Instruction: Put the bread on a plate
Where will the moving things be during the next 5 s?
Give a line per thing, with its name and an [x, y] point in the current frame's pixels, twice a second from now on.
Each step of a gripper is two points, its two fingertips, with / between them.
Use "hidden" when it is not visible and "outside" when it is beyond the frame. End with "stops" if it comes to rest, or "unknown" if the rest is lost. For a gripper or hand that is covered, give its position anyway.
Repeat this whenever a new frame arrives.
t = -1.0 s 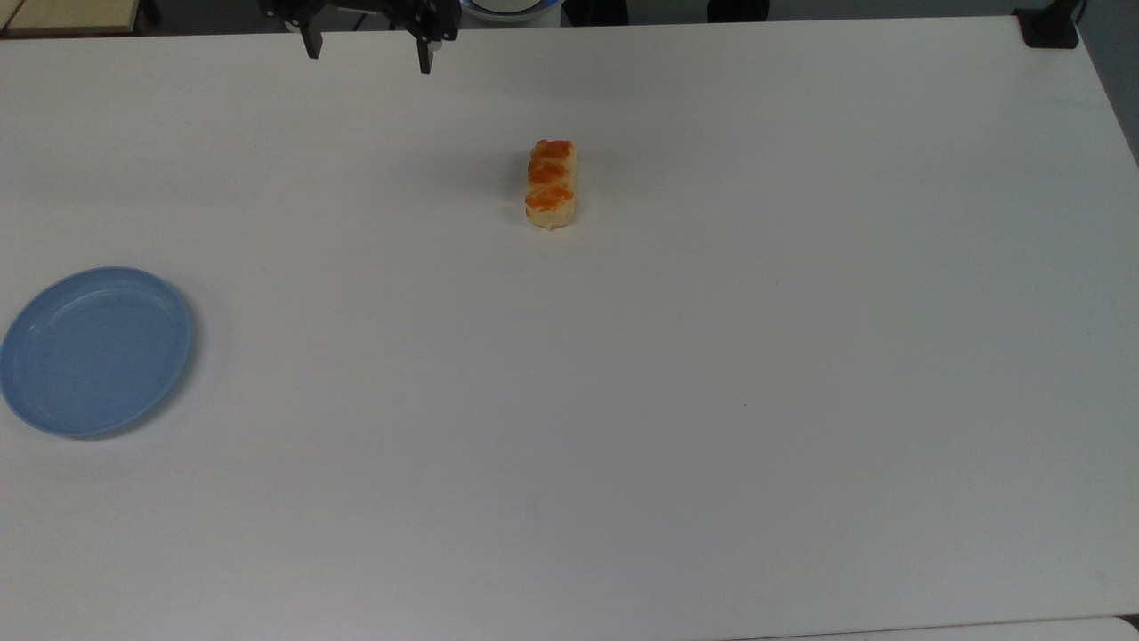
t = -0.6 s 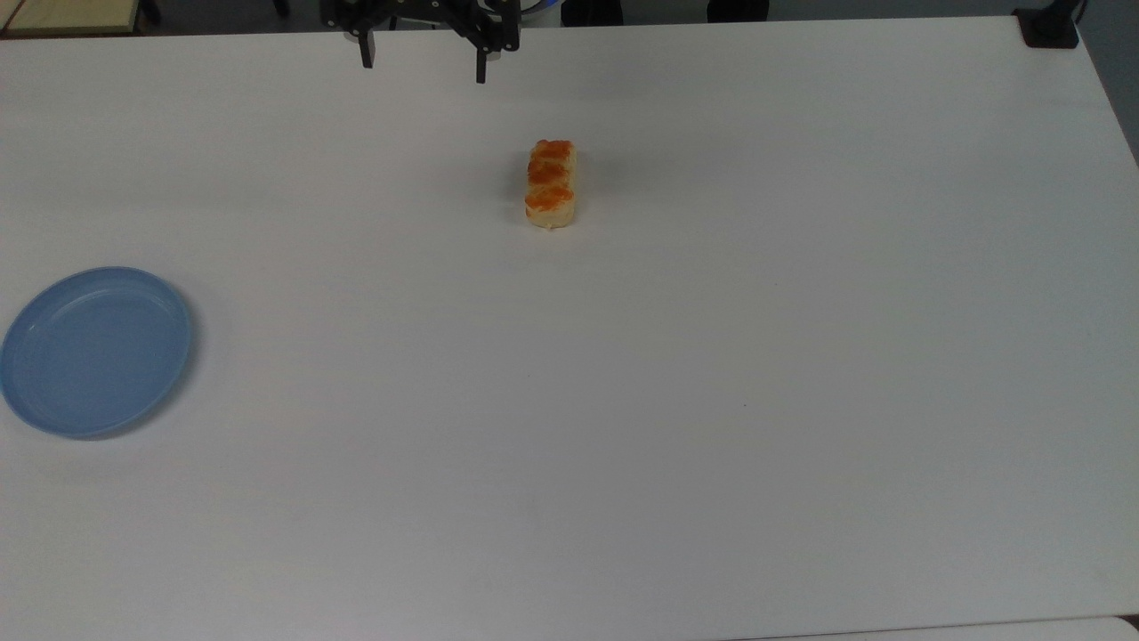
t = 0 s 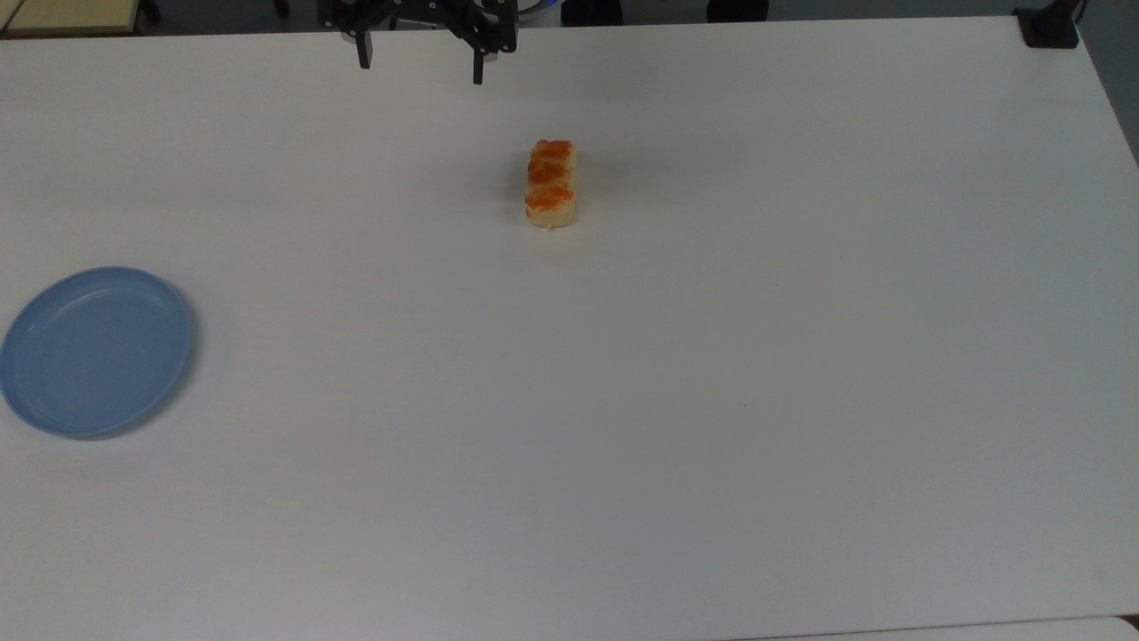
golden bread roll: [552, 183] [552, 183] [552, 183] [552, 183] [552, 183] [552, 183] [552, 183] [552, 183] [552, 183] [547, 190] [485, 208]
gripper: [370, 65]/[472, 80] [370, 65]/[473, 80] [373, 58]/[476, 73] [397, 54]/[498, 66] [496, 34]/[588, 35] [551, 105]/[632, 113] [534, 145]/[607, 154] [524, 167]/[594, 176] [525, 187]/[589, 198] [542, 196]/[572, 202] [480, 211]/[513, 220]

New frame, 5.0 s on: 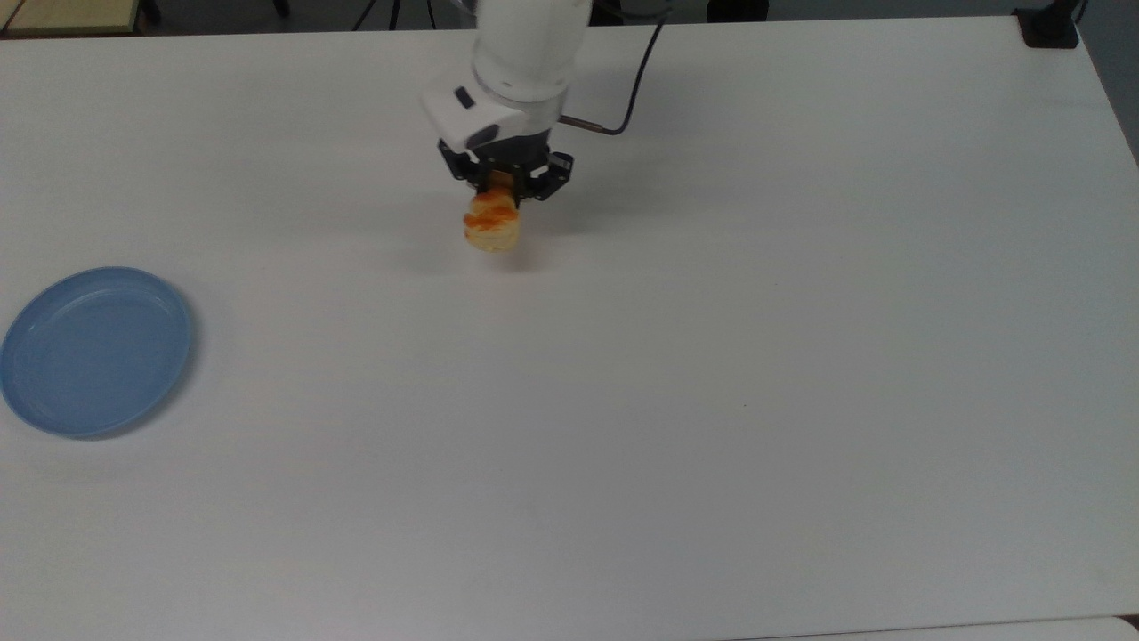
golden bread roll: [496, 205] [341, 244] [216, 274] [125, 302] [106, 323] [85, 326] [78, 349] stops
gripper: [489, 211]/[522, 220] [338, 236]/[373, 251] [214, 264]/[246, 283] [129, 291]/[153, 310] [110, 316]/[131, 334] [89, 316]/[112, 336] [67, 308]/[114, 350] [50, 297]/[98, 340] [122, 153]/[185, 195] outside/[425, 16] [408, 74]/[516, 84]

